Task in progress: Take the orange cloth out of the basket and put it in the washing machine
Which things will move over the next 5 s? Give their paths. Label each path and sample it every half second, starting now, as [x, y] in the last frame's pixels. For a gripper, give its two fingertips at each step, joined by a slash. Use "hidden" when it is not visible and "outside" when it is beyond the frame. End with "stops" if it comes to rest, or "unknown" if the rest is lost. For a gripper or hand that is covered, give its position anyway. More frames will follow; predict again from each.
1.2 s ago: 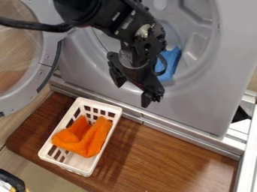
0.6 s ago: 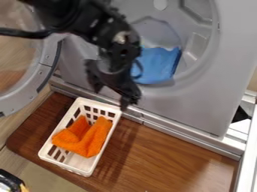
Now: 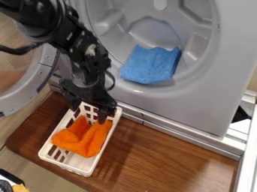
orange cloth: [84, 137] [84, 137] [82, 140] [80, 142] [81, 130] [84, 108] [100, 77] [136, 46] [148, 52] [153, 62] [153, 62]
black robot gripper: [74, 111]/[101, 124] [68, 127]/[96, 138] [70, 137]/[88, 144] [76, 139]/[84, 143] [77, 124]/[83, 127] [78, 101]/[84, 104] [93, 69]/[100, 72] [128, 40]/[135, 43] [133, 43]/[149, 51] [129, 50]/[154, 63] [123, 50]/[150, 65]

